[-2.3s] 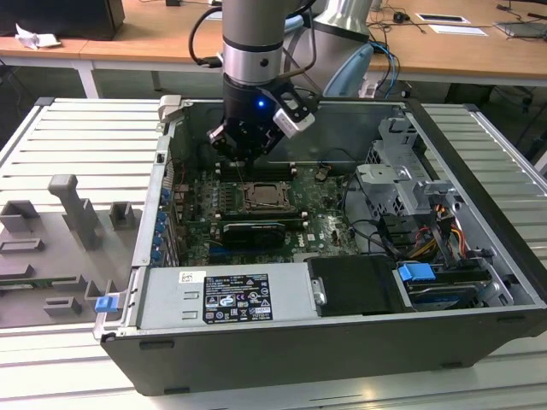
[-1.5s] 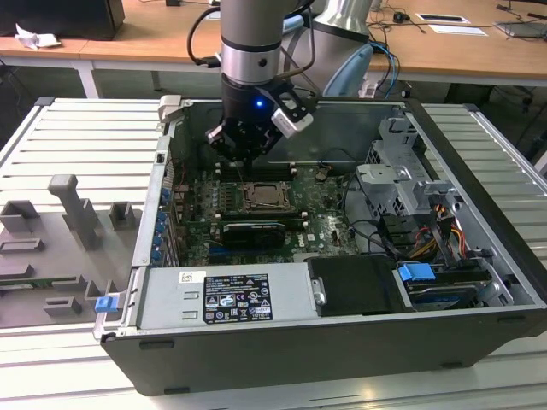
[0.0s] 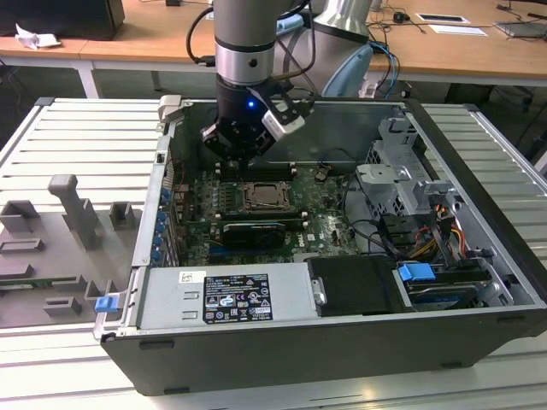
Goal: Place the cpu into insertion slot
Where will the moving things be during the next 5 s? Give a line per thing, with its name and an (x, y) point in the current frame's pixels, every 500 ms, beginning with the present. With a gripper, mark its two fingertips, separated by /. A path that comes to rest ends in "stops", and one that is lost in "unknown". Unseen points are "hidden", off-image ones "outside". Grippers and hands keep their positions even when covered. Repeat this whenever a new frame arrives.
thin metal CPU socket lever: (239, 173) (239, 173) (239, 173) (239, 173) (240, 172) (244, 170) (259, 174) stops
gripper: (242, 178)/(242, 178) (236, 178)/(236, 178) (230, 177)/(229, 177) (228, 169)/(228, 169) (231, 166)/(230, 166) (240, 167)/(240, 167) (251, 168)/(251, 168) (255, 169)/(255, 169) stops

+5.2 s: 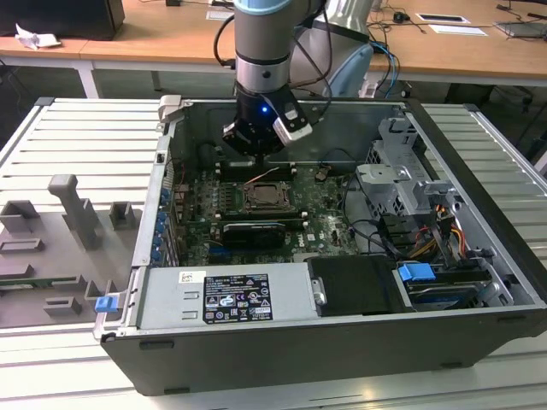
gripper: (259, 171)/(259, 171) (264, 171)/(264, 172) (266, 172)/(266, 172) (269, 174)/(268, 174) (271, 176)/(270, 176) (271, 177)/(271, 177) (271, 177)/(271, 177) (271, 178)/(271, 178) (271, 179)/(271, 179) stops

